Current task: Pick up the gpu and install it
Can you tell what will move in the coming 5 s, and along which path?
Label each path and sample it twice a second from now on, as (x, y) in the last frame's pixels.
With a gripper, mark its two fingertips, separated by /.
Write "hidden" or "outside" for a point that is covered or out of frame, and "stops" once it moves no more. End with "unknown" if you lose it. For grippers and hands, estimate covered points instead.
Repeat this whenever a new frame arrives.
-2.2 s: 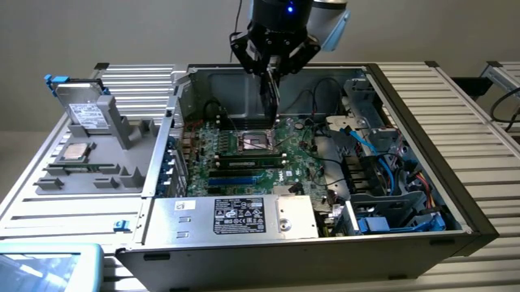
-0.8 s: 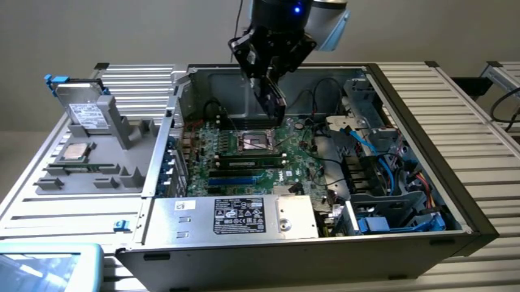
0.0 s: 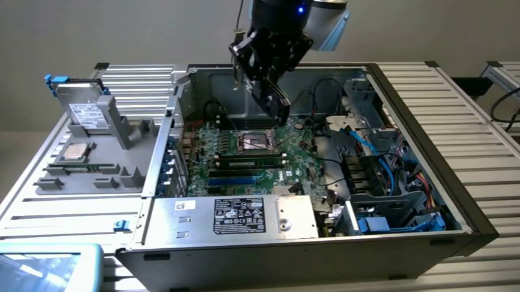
gripper: (268, 91)/(259, 94) (268, 92)/(260, 95) (269, 92)/(261, 96) (269, 93)/(262, 97) (269, 93)/(263, 98) (269, 93)/(263, 98) (268, 93)/(263, 98) (269, 93)/(265, 99) (270, 93)/(267, 100) stops

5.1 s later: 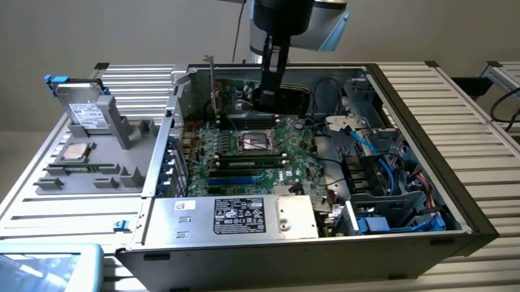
graphics card with black cooler: (262, 97) (262, 98) (260, 99) (258, 101) (255, 102) (252, 103) (249, 104) (245, 107) (243, 112) (243, 117) (241, 121)
gripper: (269, 96)/(268, 102) (269, 98)/(269, 105) (269, 100)/(270, 106) (268, 101)/(269, 107) (268, 101)/(269, 107) (264, 102)/(264, 108) (255, 103)/(256, 110) (252, 106)/(252, 113) (251, 111)/(252, 118) (251, 116)/(252, 123) (250, 120)/(251, 127)

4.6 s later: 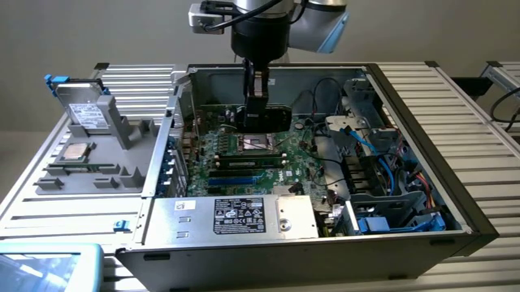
graphics card with black cooler: (242, 118) (241, 121) (240, 126) (239, 131) (238, 137) (237, 142) (236, 147) (235, 151) (234, 152) stops
gripper: (251, 117)/(251, 124) (250, 121)/(251, 128) (248, 125)/(248, 132) (247, 132)/(248, 139) (248, 137)/(248, 145) (247, 142)/(247, 150) (246, 147)/(246, 155) (245, 150)/(245, 158) stops

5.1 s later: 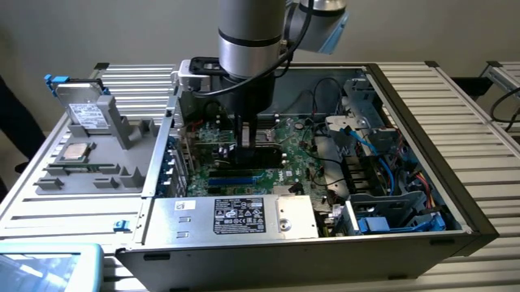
graphics card with black cooler: (232, 155) (231, 157) (229, 159) (227, 162) (225, 164) (224, 165) stops
gripper: (243, 153)/(244, 161) (241, 157)/(241, 165) (240, 160)/(240, 168) (238, 162)/(238, 170) (237, 163)/(237, 171) (236, 164)/(236, 171) stops

